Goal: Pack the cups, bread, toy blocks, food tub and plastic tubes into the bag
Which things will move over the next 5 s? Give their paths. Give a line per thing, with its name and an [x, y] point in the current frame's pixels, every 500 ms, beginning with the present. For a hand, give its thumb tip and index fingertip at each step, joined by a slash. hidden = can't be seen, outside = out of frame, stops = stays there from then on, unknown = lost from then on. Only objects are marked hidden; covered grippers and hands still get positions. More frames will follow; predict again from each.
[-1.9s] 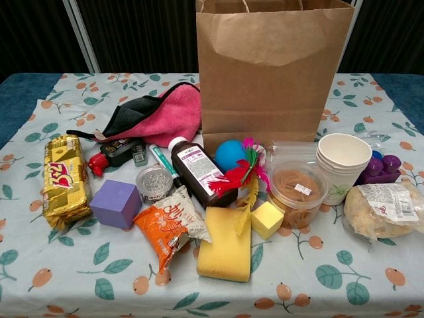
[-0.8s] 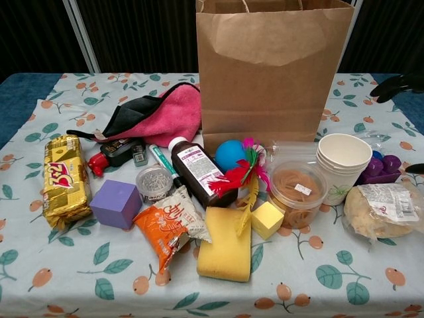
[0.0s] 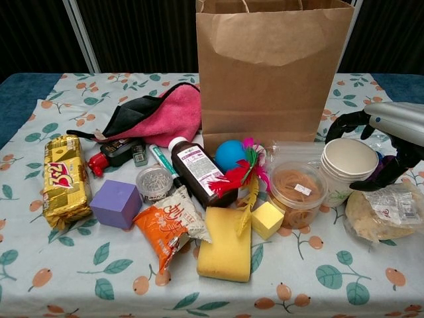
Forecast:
stack of white paper cups: [345, 172] [360, 104] hidden [282, 7] hidden hidden hidden hidden hidden hidden hidden
black and silver robot hand: [351, 186]/[328, 142] [368, 119]/[346, 68] outside outside outside outside [423, 229]/[400, 161] [420, 238]/[375, 174] [396, 238]/[346, 184] [388, 235]/[348, 191] [397, 220]/[375, 190]

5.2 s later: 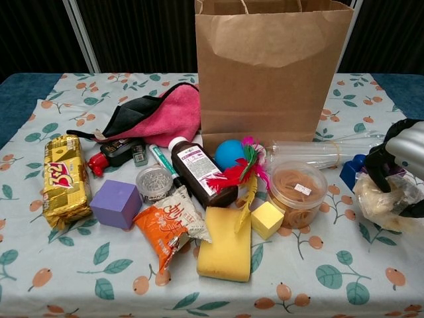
bread in clear wrapper: [390, 201] [401, 117] hidden hidden [299, 1] [300, 4] [296, 6] [291, 10] [321, 11] hidden hidden
black and silver robot hand: [400, 213]/[386, 190] [416, 122]/[417, 95] outside outside outside outside outside [290, 13]/[275, 3] outside outside outside

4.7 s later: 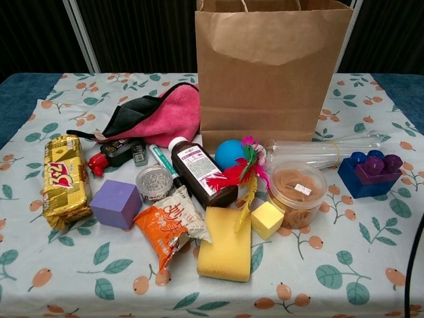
blue and purple toy blocks: [370, 174] [370, 174] [370, 174] [370, 174] [370, 174] [373, 180] [377, 182] [380, 186] [383, 170] hidden hidden
black and silver robot hand: outside outside [398, 181]/[375, 136] [381, 191]/[357, 147] [373, 193]/[353, 149] [377, 204]/[358, 161] [379, 195]/[369, 151] [382, 207]/[371, 164] [379, 190]/[371, 150] outside outside

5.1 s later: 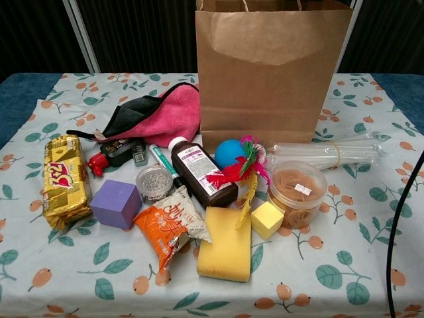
clear round food tub: [297, 195] [297, 195] [297, 195] [297, 195] [297, 195] [297, 195] [296, 194] [295, 193] [297, 194] [297, 194] [297, 184]
black and silver robot hand: outside outside outside [369, 146]/[350, 84] [311, 186]/[286, 132] [307, 195]/[287, 158] [319, 210]/[290, 159] [322, 215]/[290, 158] [320, 213]/[290, 156] [320, 216]/[291, 162] [313, 202]/[292, 151]

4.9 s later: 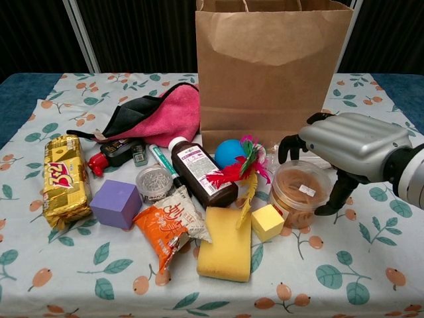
clear round food tub: [300, 194] [284, 143] hidden hidden hidden [256, 3] hidden hidden hidden hidden hidden
small yellow cube: [267, 223] [270, 213] [277, 210] stops
black and silver robot hand: [316, 211]/[294, 163] [303, 165]/[283, 104] outside outside outside [266, 7]/[248, 0] outside outside outside [367, 165]/[345, 117] [354, 168]/[342, 125]

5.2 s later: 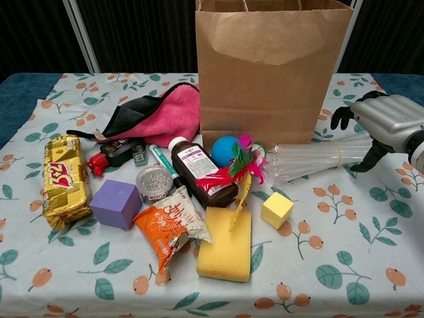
bundle of clear plastic tubes: [326, 156] [327, 158] [333, 140] hidden hidden hidden [284, 1] [280, 2] [279, 6] [297, 15] [297, 15]
black and silver robot hand: [351, 168]/[343, 129] [349, 165]/[352, 142] [359, 146]/[360, 122] outside outside outside outside outside outside outside outside

